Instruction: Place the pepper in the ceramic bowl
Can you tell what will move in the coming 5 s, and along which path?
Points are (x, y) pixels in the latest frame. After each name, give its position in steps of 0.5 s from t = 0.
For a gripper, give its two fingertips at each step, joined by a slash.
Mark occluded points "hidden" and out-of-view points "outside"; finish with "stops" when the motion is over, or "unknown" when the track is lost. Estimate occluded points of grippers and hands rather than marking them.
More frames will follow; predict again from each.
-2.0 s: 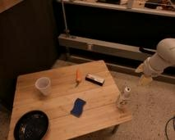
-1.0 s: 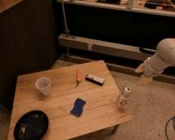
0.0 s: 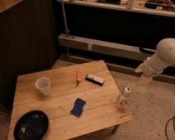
robot's right gripper: (138, 71)/(141, 86) (137, 71)/(141, 86) (137, 71)/(141, 86) (137, 71)/(141, 86) (138, 71)/(141, 86) (140, 69)/(135, 82) (141, 68)/(133, 79) (144, 69)/(130, 76) (142, 71)/(126, 72) (125, 64)/(111, 66) (109, 60)/(97, 63)

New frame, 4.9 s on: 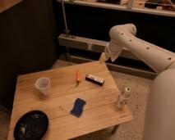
robot's right gripper: (112, 60)/(99, 63) (103, 61)/(92, 65) (95, 63)/(85, 68) (91, 66)/(80, 70) (94, 66)/(82, 68) (93, 66)/(81, 68) (88, 69)/(76, 70) (84, 72)/(73, 74) (83, 73)/(72, 76) (82, 76)/(71, 78) (81, 78)/(73, 80)

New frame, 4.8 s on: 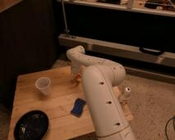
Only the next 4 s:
orange pepper: (78, 77) (77, 77) (76, 76) (72, 81) (62, 92) (49, 102) (37, 113) (34, 117) (33, 120)
robot's right gripper: (82, 77)/(71, 80) (79, 78)/(75, 79) (76, 78)/(73, 79) (72, 82)/(70, 84) (65, 94)/(63, 96) (53, 103)/(52, 107) (43, 112)/(43, 116) (39, 118)/(40, 126) (38, 114)/(39, 130)

